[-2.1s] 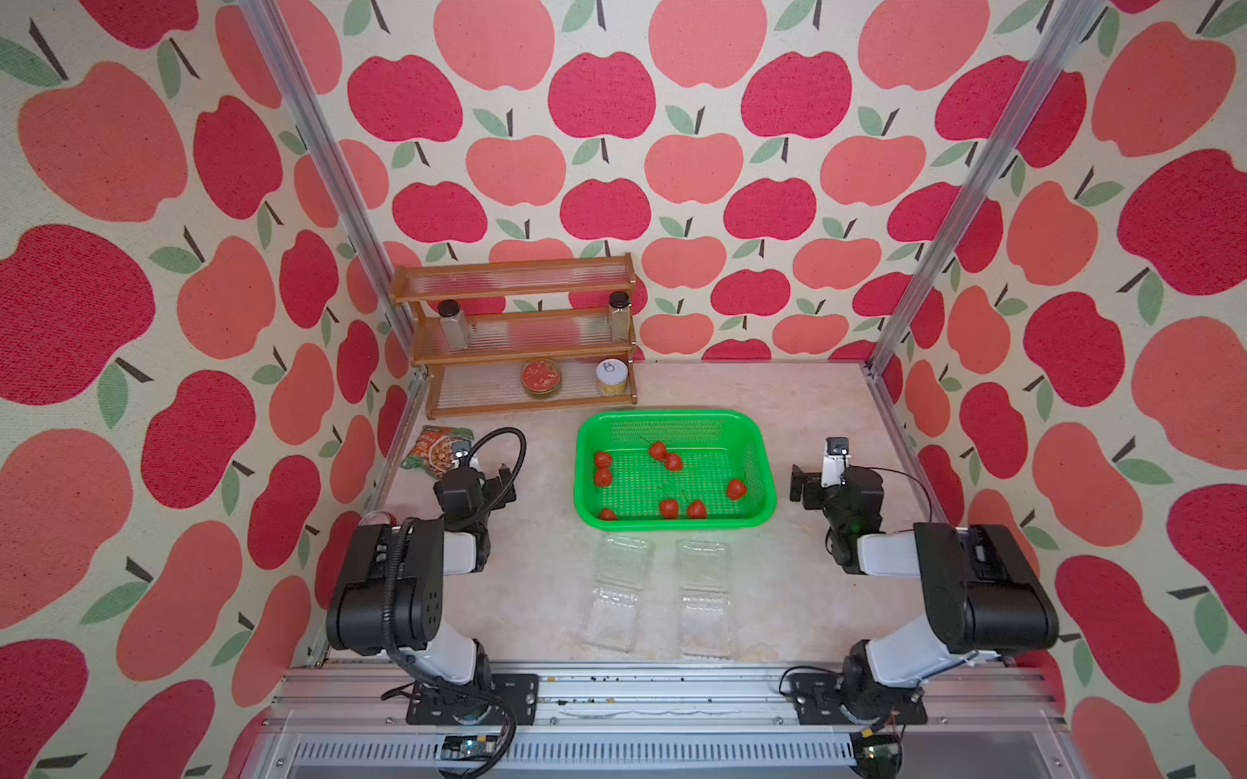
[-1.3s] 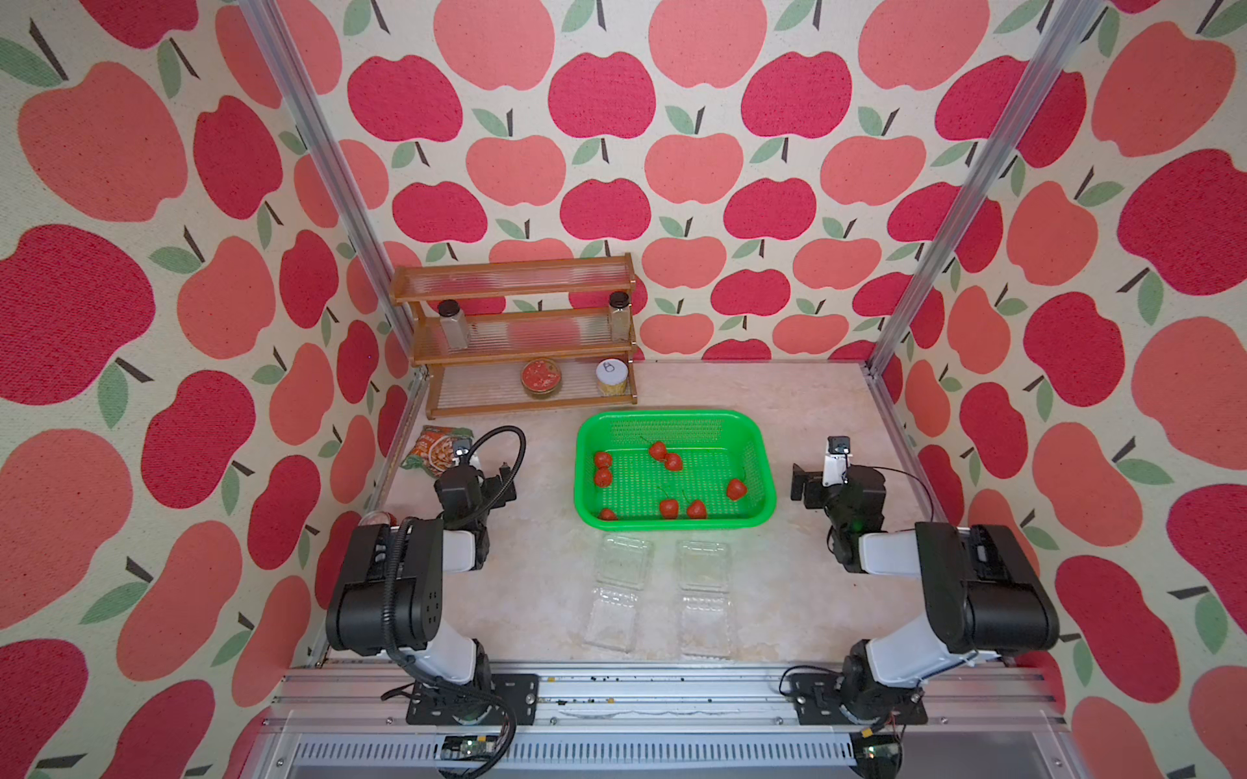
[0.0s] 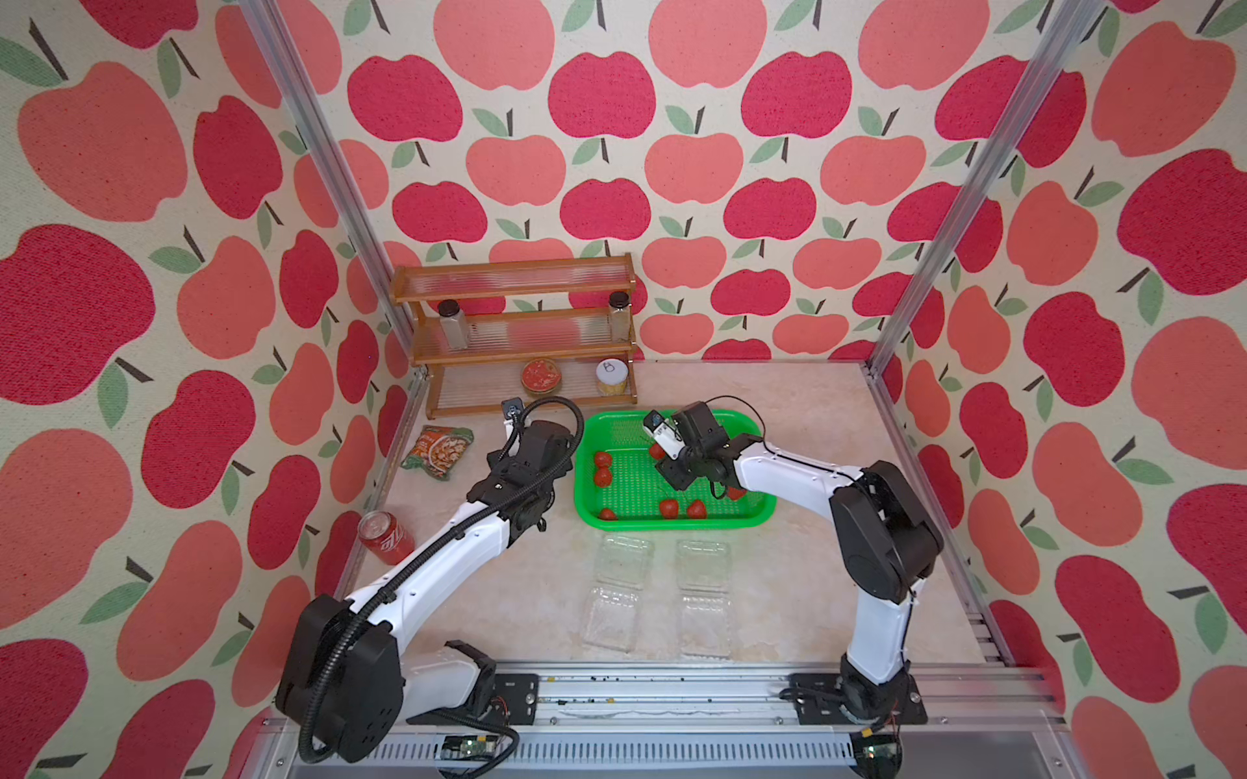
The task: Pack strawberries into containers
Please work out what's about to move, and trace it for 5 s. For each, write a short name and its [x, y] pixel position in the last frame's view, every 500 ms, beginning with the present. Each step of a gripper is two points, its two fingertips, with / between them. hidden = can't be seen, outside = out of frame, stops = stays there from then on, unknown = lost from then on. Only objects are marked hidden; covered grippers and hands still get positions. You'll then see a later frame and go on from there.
robot's left gripper: [508, 452]/[552, 440] [508, 453]/[552, 440] [508, 455]/[551, 442] [510, 456]/[554, 443] [500, 468]/[545, 450] stops
robot's right gripper: [660, 470]/[678, 451] [653, 473]/[666, 454] [661, 455]/[661, 455] [666, 425]/[667, 424] [623, 555]/[623, 554] [603, 617]/[606, 613] [615, 560]/[637, 543] [632, 467]/[652, 461] [646, 462]/[668, 451] [642, 458]/[664, 446] [643, 451]/[659, 444]

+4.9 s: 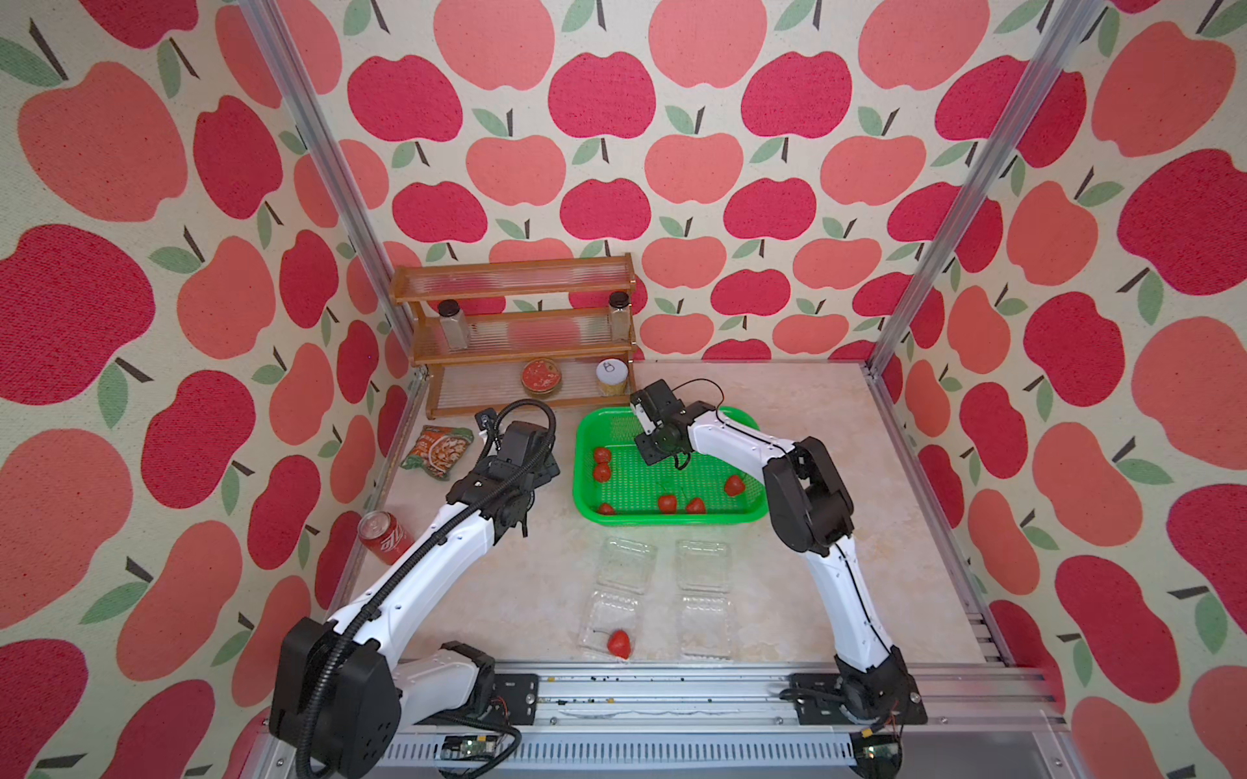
robot's right gripper: [643, 451]/[659, 444] [647, 452]/[663, 444] [644, 458]/[660, 448] [618, 579]/[631, 559] [614, 637]/[632, 614] [626, 486]/[651, 473] [612, 473]/[633, 466] [595, 469]/[615, 462] stops

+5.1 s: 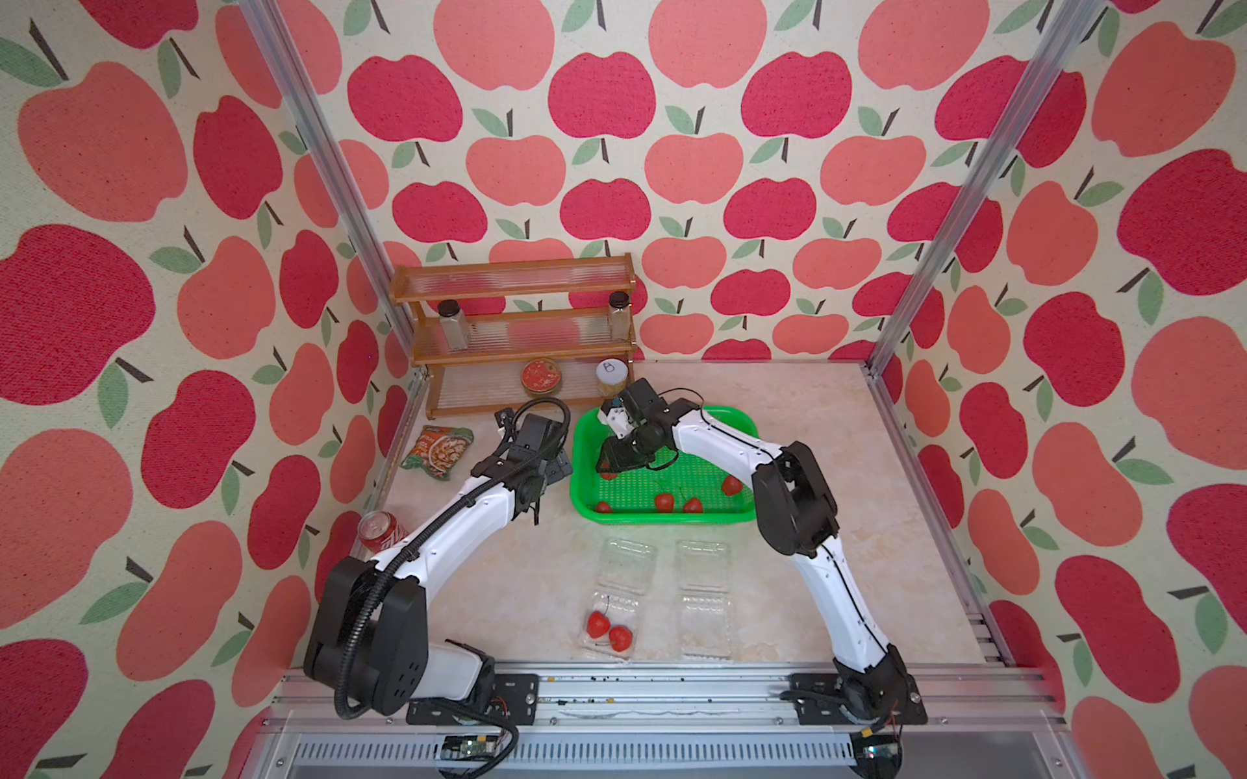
green plastic basket: [670, 464] [670, 464] [670, 464] [670, 464] [670, 464] [670, 464] [670, 463] [668, 455] [668, 439] stops
red strawberry: [604, 454] [616, 447] [621, 470] [623, 537] [623, 606] [612, 610] [612, 612] [612, 612] hidden hidden hidden
red strawberry: [606, 471] [616, 463] [626, 490] [629, 561] [631, 627] stops
red strawberry: [602, 508] [602, 508] [602, 508] [602, 508] [602, 508] [602, 508] [602, 508] [604, 496] [607, 470] stops
red strawberry: [664, 502] [664, 502] [664, 502] hidden [664, 502] [664, 502] hidden hidden hidden hidden [662, 475]
robot's left gripper: [509, 476]/[554, 457] [507, 473]/[551, 452] [503, 469]/[548, 447] [500, 472]/[547, 450] [497, 476]/[545, 453] [494, 479]/[543, 456] [495, 485]/[544, 462] [562, 535]/[563, 535] [609, 616]/[611, 616] [606, 645]/[607, 645] [602, 647]/[603, 647]
robot's right gripper: [597, 468]/[610, 466] [605, 456]/[618, 454] [614, 488]/[627, 483] [624, 587]/[636, 576] [621, 636]/[633, 623] [605, 638]/[621, 622] [618, 610]/[640, 591] [626, 549]/[642, 543] [631, 501]/[646, 499] [646, 508]/[663, 505] [648, 526]/[667, 522]

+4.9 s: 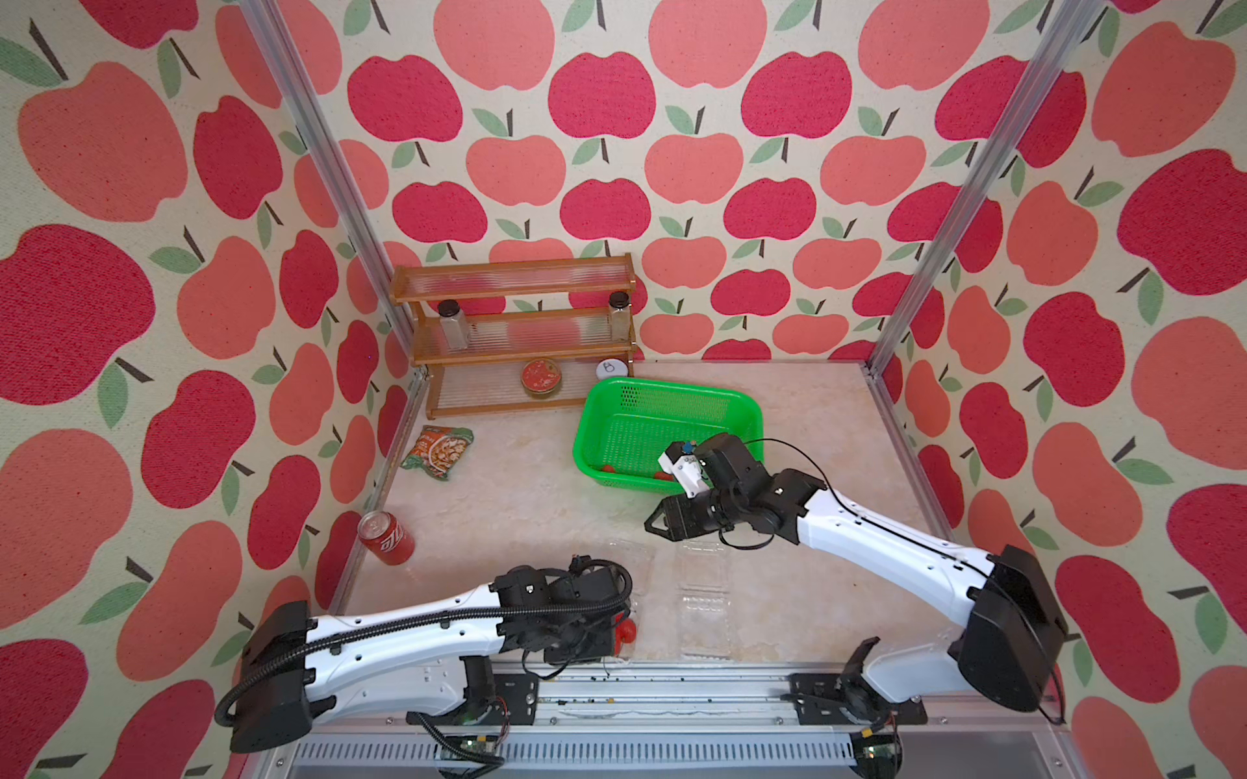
clear clamshell container: [618, 598] [618, 598] [618, 598] [618, 597] [618, 595] [615, 591] [610, 582] [600, 574] [593, 571] stops
red strawberry: hidden [622, 642] [623, 641] [624, 640] [626, 638] [625, 633] [618, 622] [612, 614] stops
red strawberry: [625, 631] [627, 621] [627, 613] [627, 613] [627, 612] hidden [616, 592] [611, 589] [606, 585] stops
robot's left gripper: [601, 650]/[603, 649] [611, 649]/[612, 648] [613, 627]/[614, 627] [611, 675]/[612, 675] [600, 692]/[601, 692] [599, 682]/[600, 681] [585, 653]/[586, 653] [575, 649]/[576, 649] [568, 648]/[569, 648] [566, 649]/[567, 648] [553, 628]/[555, 627]
robot's right gripper: [646, 526]/[664, 522] [658, 528]/[677, 523] [649, 567]/[671, 562] [638, 577]/[661, 575] [624, 566]/[648, 565] [619, 561]/[642, 560] [617, 560]/[638, 561] [603, 550]/[622, 553] [592, 545]/[609, 550] [587, 541]/[601, 546] [586, 539]/[600, 543]

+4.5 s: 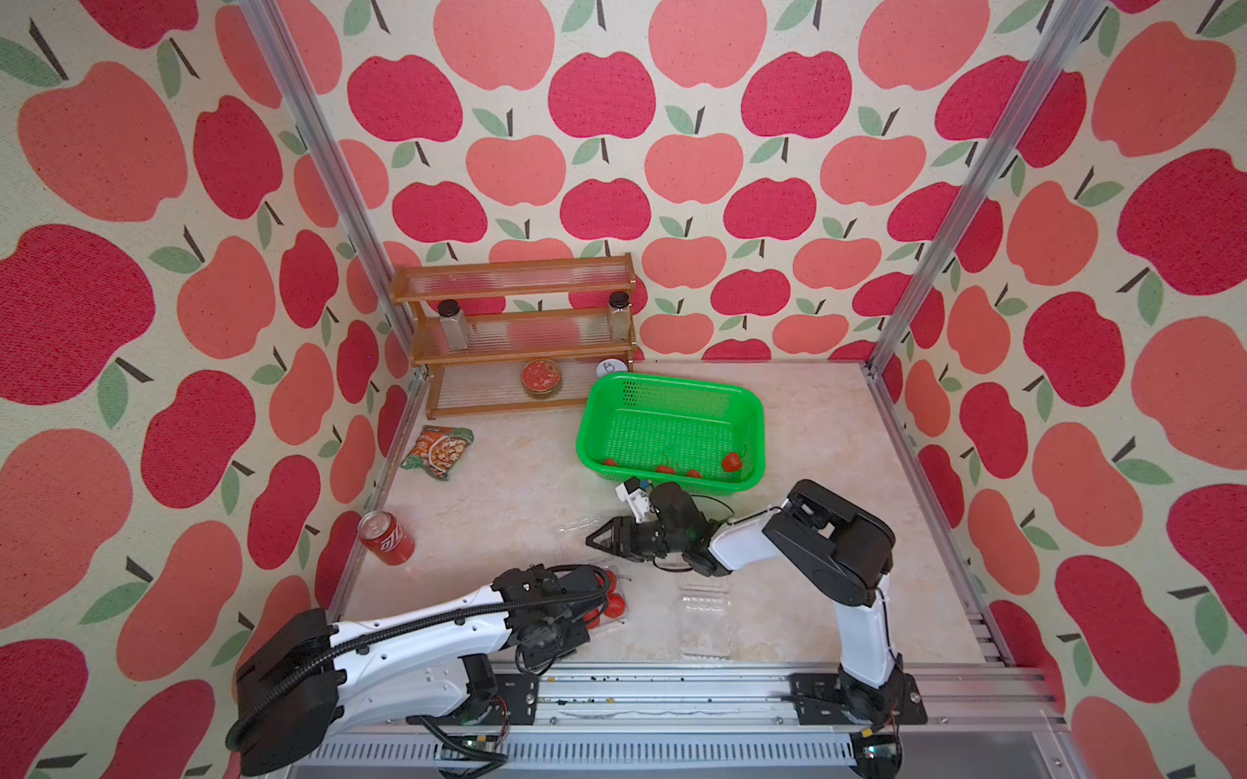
clear clamshell container: [590, 569] [589, 569] [588, 569] [587, 571] [589, 580] [590, 587] [590, 592] [591, 599] stops
robot's left gripper: [566, 649]/[567, 648] [553, 628]/[555, 627] [537, 590]/[538, 589] [530, 562]/[540, 552] [525, 554]/[546, 531] [530, 545]/[552, 522] [537, 542]/[560, 521] [551, 548]/[577, 530] [570, 582]/[599, 569] [574, 601]/[604, 588] [576, 602]/[605, 590]
robot's right gripper: [587, 541]/[601, 546] [586, 539]/[600, 543] [584, 538]/[597, 540] [582, 538]/[594, 538] [581, 538]/[592, 537] [581, 534]/[592, 530] [582, 555]/[593, 548] [586, 587]/[598, 579] [597, 615]/[613, 608] [605, 614]/[625, 607] [615, 621]/[635, 615]

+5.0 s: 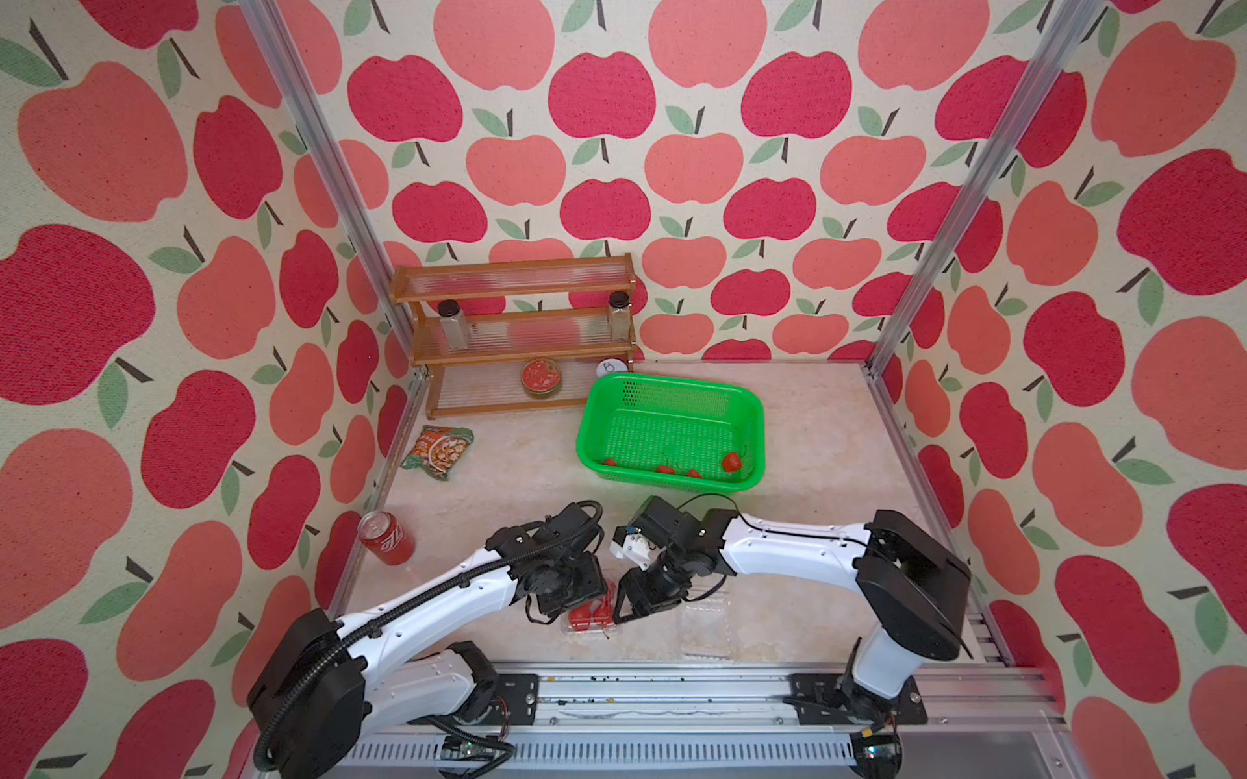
clear clamshell container: [590, 602] [590, 602] [590, 602] [590, 602] [590, 602] [590, 601] [587, 591] [585, 579] stops
red strawberry: [602, 613] [602, 613] [602, 613] [602, 613] [602, 613] [602, 612] [599, 603] [597, 589] stops
red strawberry: [581, 617] [581, 617] [581, 617] [581, 617] [581, 617] [583, 616] [583, 607] [581, 596] stops
red strawberry: [602, 588] hidden hidden hidden hidden hidden hidden hidden hidden hidden [590, 563]
robot's right gripper: [615, 621]/[635, 615] [616, 627]/[636, 622] [610, 625]/[630, 619] [609, 629]/[629, 624] [609, 630]/[629, 626] [611, 626]/[630, 624] [605, 611]/[623, 609] [600, 594]/[618, 593] stops

